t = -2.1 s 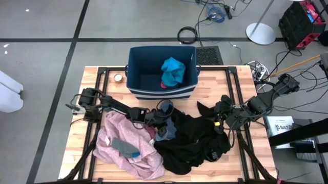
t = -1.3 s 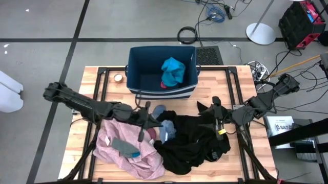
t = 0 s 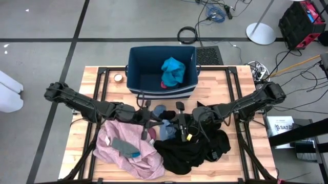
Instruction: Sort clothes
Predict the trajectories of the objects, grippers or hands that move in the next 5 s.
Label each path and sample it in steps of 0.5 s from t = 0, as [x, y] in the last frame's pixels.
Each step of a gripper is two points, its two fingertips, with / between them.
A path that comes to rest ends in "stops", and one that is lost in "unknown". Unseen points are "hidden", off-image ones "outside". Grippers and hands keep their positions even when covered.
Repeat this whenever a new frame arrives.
blue sock: [166, 130] [172, 119] [176, 76] [170, 61] [172, 68] [167, 82] [166, 85] stops
robot's left gripper: [164, 121]/[164, 123] [155, 114]/[155, 121] [147, 112]/[148, 118] [148, 111]/[149, 117] [147, 112]/[148, 118] [148, 119]/[149, 125] [158, 126]/[158, 132] [163, 121]/[162, 126] [163, 123]/[162, 127] [166, 126]/[166, 126] [165, 117]/[165, 118]
robot's right gripper: [165, 125]/[165, 125] [174, 109]/[174, 109] [185, 65]/[185, 65] [170, 55]/[170, 55] [175, 59]/[177, 55] [178, 64]/[181, 57] [184, 100]/[184, 92] [186, 118]/[185, 111] [186, 122]/[185, 114] [186, 122]/[185, 114] [178, 124]/[177, 115]

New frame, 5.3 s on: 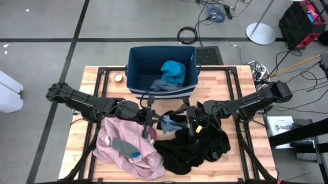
blue sock: [169, 124] [169, 121] [174, 110] [171, 77] [152, 63] [149, 71] [149, 82] stops
large black garment: [188, 139] [188, 139] [188, 139] [188, 139] [188, 139] [188, 139] [188, 139] [188, 139] [188, 139] [187, 139] [189, 129]
robot's left gripper: [167, 118]/[167, 118] [166, 118]/[166, 119] [158, 114]/[157, 119] [149, 114]/[150, 119] [146, 117]/[146, 122] [146, 118]/[145, 123] [145, 119]/[145, 124] [143, 126]/[142, 131] stops
robot's right gripper: [171, 124]/[169, 115] [168, 120]/[168, 120] [176, 107]/[176, 107] [174, 71]/[174, 71] [149, 59]/[149, 59] [147, 67]/[148, 65] [152, 67]/[154, 61] [177, 115]/[175, 109] [177, 120]/[179, 114] [175, 127]/[176, 122] [190, 102]/[190, 102]

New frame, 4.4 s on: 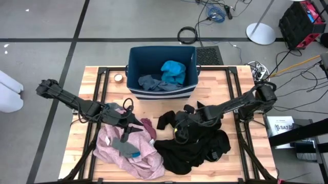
large black garment: [188, 139] [188, 134] [192, 117] [195, 122] stops
maroon garment: [149, 130] [149, 130] [149, 130] [149, 130] [149, 130] [149, 130] [150, 129] [157, 122] [164, 116] [169, 112] [168, 113]
robot's right gripper: [175, 126]/[177, 121] [183, 109]/[183, 109] [219, 82]/[219, 82] [213, 111]/[214, 111] [215, 133]/[215, 131] [194, 138]/[192, 132] [158, 137]/[157, 131] [153, 135]/[152, 129] [160, 122]/[160, 122] [178, 100]/[178, 100] [169, 104]/[169, 104]

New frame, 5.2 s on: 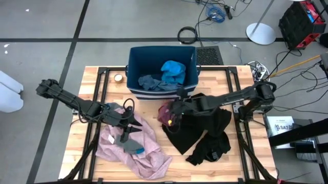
grey sock with teal toe: [129, 145] [129, 145] [129, 145] [129, 145] [129, 145] [140, 137] [152, 114] [162, 83] [173, 53] [171, 65] [174, 76]
robot's left gripper: [142, 125]/[142, 130] [142, 127]/[141, 132] [142, 122]/[142, 127] [142, 122]/[142, 127] [142, 122]/[142, 127] [141, 122]/[141, 127] [138, 108]/[140, 111] [122, 94]/[126, 96] [119, 99]/[122, 100] [119, 100]/[122, 102] [112, 99]/[116, 101]
robot's right gripper: [169, 105]/[169, 104] [170, 114]/[172, 105] [145, 143]/[143, 134] [138, 158]/[135, 149] [137, 148]/[137, 146] [141, 140]/[141, 140] [165, 106]/[165, 106] [174, 67]/[174, 67] [178, 48]/[178, 48] [171, 58]/[171, 57] [176, 69]/[179, 62]

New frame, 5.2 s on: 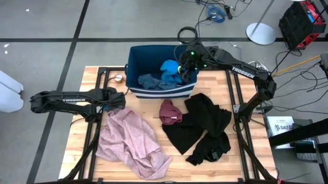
grey sock with teal toe: [113, 107] hidden [118, 106] [123, 100] [129, 89] [134, 77] [140, 78] [146, 81] [150, 72] [160, 54] [161, 63]
robot's left gripper: [112, 101]/[116, 102] [111, 106]/[115, 107] [117, 105]/[117, 105] [128, 92]/[128, 92] [120, 82]/[120, 82] [132, 72]/[132, 72] [142, 76]/[142, 76] [144, 77]/[144, 78] [139, 83]/[142, 87] [145, 108]/[146, 113] [147, 125]/[147, 130]
robot's right gripper: [177, 73]/[180, 65] [177, 74]/[180, 66] [177, 74]/[179, 67] [178, 77]/[181, 69] [178, 77]/[181, 69] [160, 77]/[159, 68] [147, 87]/[146, 77] [143, 83]/[143, 79] [153, 69]/[153, 69] [163, 52]/[163, 52] [162, 63]/[162, 63]

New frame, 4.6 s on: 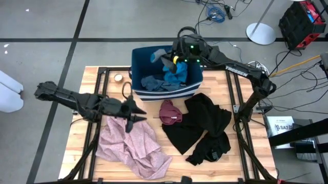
grey sock with teal toe: [159, 56] [161, 65] [162, 66] [161, 77] [160, 85] stops
robot's left gripper: [147, 113]/[147, 118] [147, 127]/[147, 132] [148, 131]/[148, 136] [150, 132]/[150, 137] [154, 126]/[155, 131] [159, 118]/[160, 123] stops
robot's right gripper: [162, 55]/[162, 55] [163, 64]/[163, 64] [164, 65]/[164, 65] [165, 68]/[167, 63] [179, 74]/[181, 66] [190, 110]/[191, 102] [180, 117]/[181, 110] [180, 117]/[181, 110] [180, 114]/[181, 107] [179, 116]/[180, 109] [177, 117]/[178, 110]

